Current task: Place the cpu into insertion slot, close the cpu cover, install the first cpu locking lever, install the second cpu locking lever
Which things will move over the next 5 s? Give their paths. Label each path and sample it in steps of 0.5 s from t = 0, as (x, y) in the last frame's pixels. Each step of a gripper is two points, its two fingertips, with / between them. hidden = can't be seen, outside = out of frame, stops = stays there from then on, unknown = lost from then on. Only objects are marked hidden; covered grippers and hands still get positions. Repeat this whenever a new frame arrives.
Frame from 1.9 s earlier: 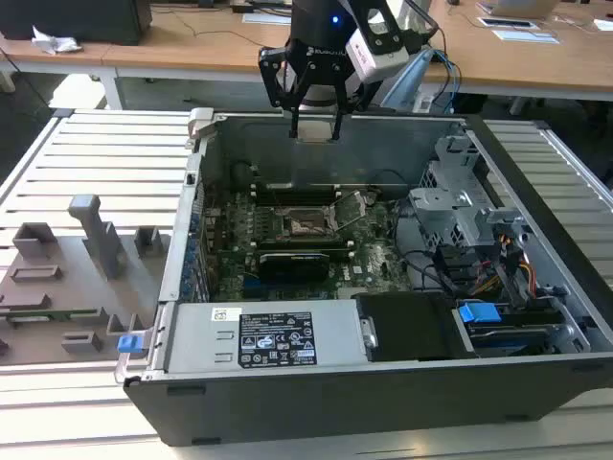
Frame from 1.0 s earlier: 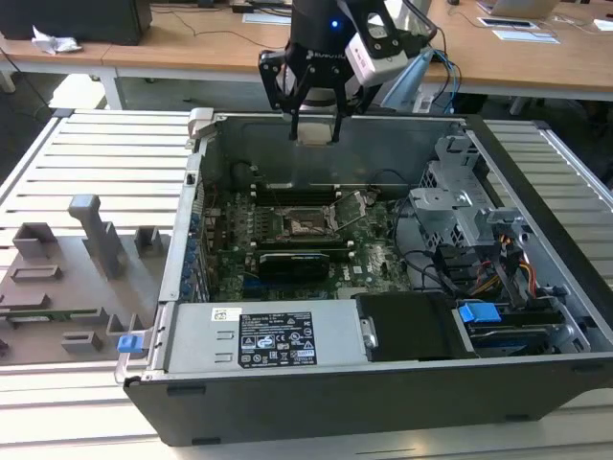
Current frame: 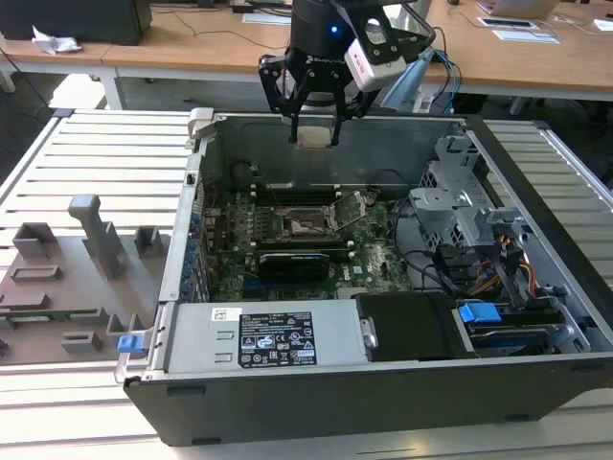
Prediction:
silver square CPU: (314, 138) (314, 139) (314, 140) (313, 142) (313, 143) (313, 145) (313, 147) (313, 149) (313, 151) stops
gripper: (330, 143)/(296, 141) (330, 144)/(296, 143) (330, 145)/(296, 144) (330, 147)/(296, 145) (330, 148)/(296, 147) (329, 150)/(296, 148) (329, 152)/(296, 150) (329, 154)/(295, 152) (329, 155)/(295, 154) stops

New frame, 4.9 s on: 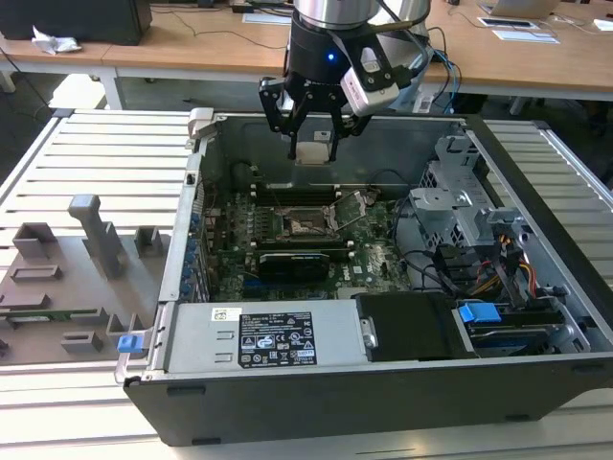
silver square CPU: (312, 153) (312, 155) (312, 157) (312, 158) (311, 160) (311, 161) (311, 163) stops
gripper: (328, 159)/(295, 157) (328, 161)/(295, 159) (328, 162)/(295, 161) (327, 164)/(295, 163) (327, 165)/(295, 164) (327, 167)/(295, 166) (327, 168)/(295, 167) (327, 169)/(295, 168) stops

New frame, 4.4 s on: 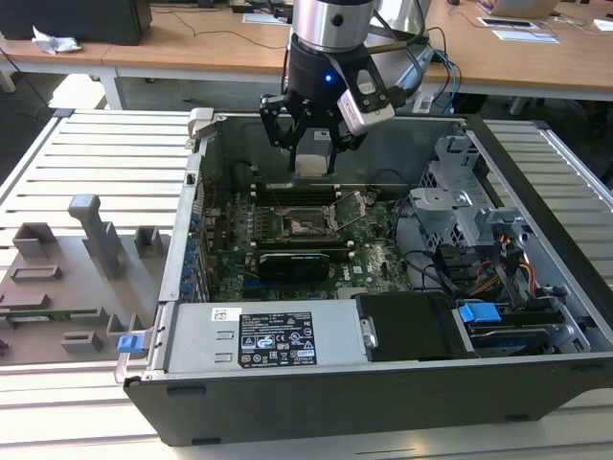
silver square CPU: (310, 166) (310, 167) (310, 169) (310, 170) (310, 171) (310, 173) (310, 175) (310, 177) stops
gripper: (326, 171)/(294, 170) (326, 173)/(294, 172) (326, 174)/(294, 173) (326, 175)/(294, 174) (326, 176)/(294, 175) (326, 177)/(294, 176) (325, 180)/(294, 179) (325, 182)/(294, 181) stops

